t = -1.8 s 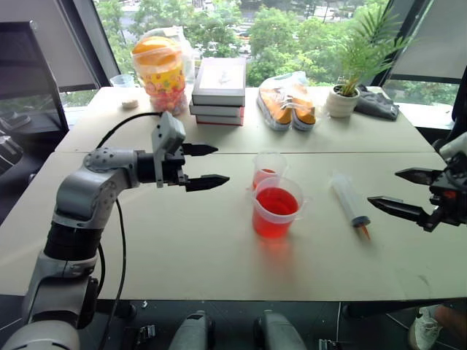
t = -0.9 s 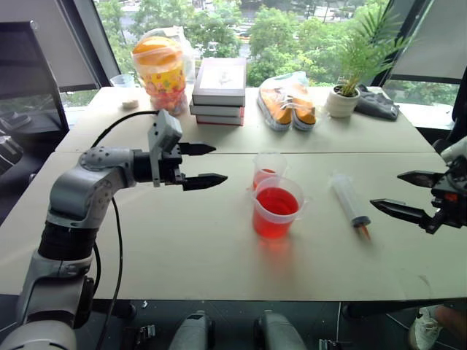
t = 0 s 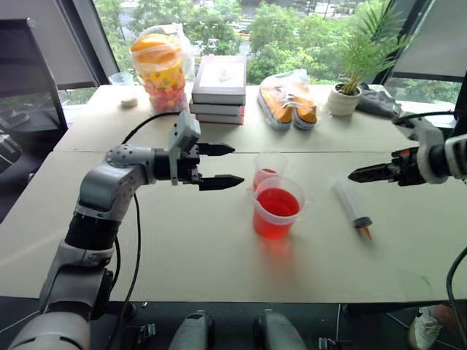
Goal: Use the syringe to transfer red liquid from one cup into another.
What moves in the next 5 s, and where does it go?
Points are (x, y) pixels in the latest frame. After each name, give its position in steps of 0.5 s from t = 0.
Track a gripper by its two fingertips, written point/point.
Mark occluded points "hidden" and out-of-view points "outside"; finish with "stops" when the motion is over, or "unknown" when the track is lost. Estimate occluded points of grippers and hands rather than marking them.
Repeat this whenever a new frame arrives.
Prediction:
clear syringe with orange tip: (350, 203) (356, 197) (362, 191) (339, 139) (298, 136) (288, 157) (283, 167) (282, 168) (284, 165) (284, 159) (285, 153)
left gripper: (236, 149)/(244, 179) (235, 154)/(242, 184) (234, 158)/(240, 189) (233, 151)/(239, 181) (240, 143)/(246, 172) (267, 127)/(273, 157) (289, 121)/(296, 151) (294, 136)/(296, 141) (296, 130)/(298, 134) (296, 121)/(297, 126) (276, 118)/(279, 135)
right gripper: (348, 177)/(355, 172) (347, 182)/(353, 177) (346, 186)/(351, 182) (318, 141)/(334, 135) (278, 139)/(304, 128) (270, 160)/(294, 150) (266, 171)/(289, 160) (266, 172)/(290, 160) (267, 170)/(290, 160) (267, 170)/(290, 159) (268, 165)/(292, 153)

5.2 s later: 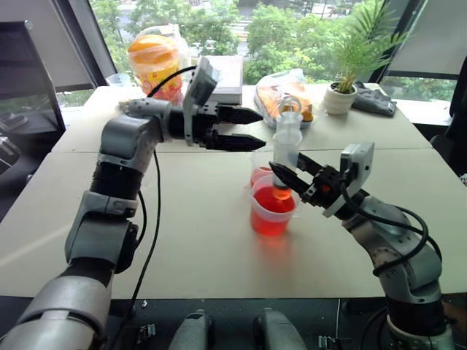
clear syringe with orange tip: (286, 150) (305, 73) (281, 114) (275, 118) (274, 120) (271, 128) (272, 130) (272, 130) (281, 120) (285, 100) (356, 131)
left gripper: (263, 117)/(266, 144) (239, 120)/(245, 144) (247, 82)/(260, 104) (281, 63)/(298, 80) (289, 71)/(293, 75) (288, 82)/(291, 86) (287, 88)/(290, 92) (286, 89)/(288, 92) (253, 98)/(263, 117) (233, 132)/(239, 159) (242, 142)/(247, 170)
right gripper: (269, 162)/(293, 150) (285, 83)/(310, 77) (265, 119)/(286, 112) (260, 126)/(281, 119) (258, 128)/(279, 120) (256, 132)/(278, 124) (258, 130)/(279, 122) (258, 130)/(279, 122) (266, 123)/(287, 115) (269, 101)/(293, 93) (340, 128)/(348, 122)

